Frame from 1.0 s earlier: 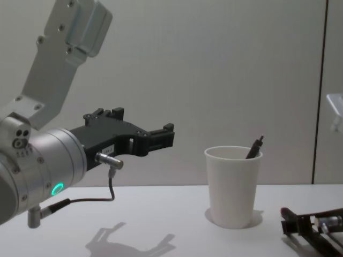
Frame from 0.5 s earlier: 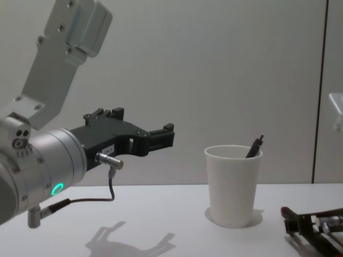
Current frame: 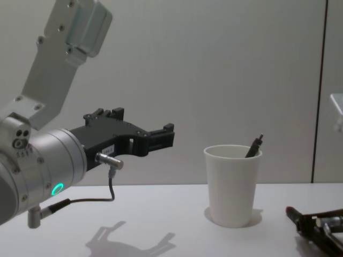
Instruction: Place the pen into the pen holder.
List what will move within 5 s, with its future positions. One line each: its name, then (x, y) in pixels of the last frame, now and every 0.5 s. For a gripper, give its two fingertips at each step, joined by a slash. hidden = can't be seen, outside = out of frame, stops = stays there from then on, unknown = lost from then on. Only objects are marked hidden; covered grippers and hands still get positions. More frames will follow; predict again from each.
black marker with red ends: (317, 233) (316, 231) (314, 216) (312, 178) (313, 129) (302, 103) (282, 92) (262, 81) (249, 87) (238, 99) (231, 108)
right gripper: (300, 223)/(309, 219) (300, 221)/(309, 217) (299, 207)/(308, 202) (298, 170)/(308, 164) (299, 121)/(312, 115) (288, 94)/(301, 87) (269, 81)/(282, 74) (249, 67)/(263, 61) (236, 73)/(249, 67) (226, 86)/(238, 80) (219, 95)/(231, 90)

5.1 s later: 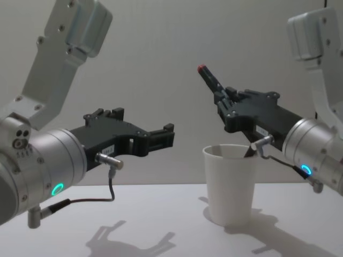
black marker with red ends: (230, 110) (227, 115) (220, 138) (215, 159) (216, 165) (216, 165) (217, 165) (217, 166) stops
black ballpoint pen: (240, 176) (240, 176) (239, 176) (237, 175) (232, 173) stops
right gripper: (218, 96)/(230, 92) (215, 102)/(227, 97) (211, 105)/(226, 99) (206, 109)/(226, 99) (197, 112)/(234, 96) (210, 103)/(253, 88) (230, 99)/(276, 87) (261, 115)/(308, 105) (287, 131)/(335, 123) (293, 136)/(341, 128) (295, 138)/(342, 130)

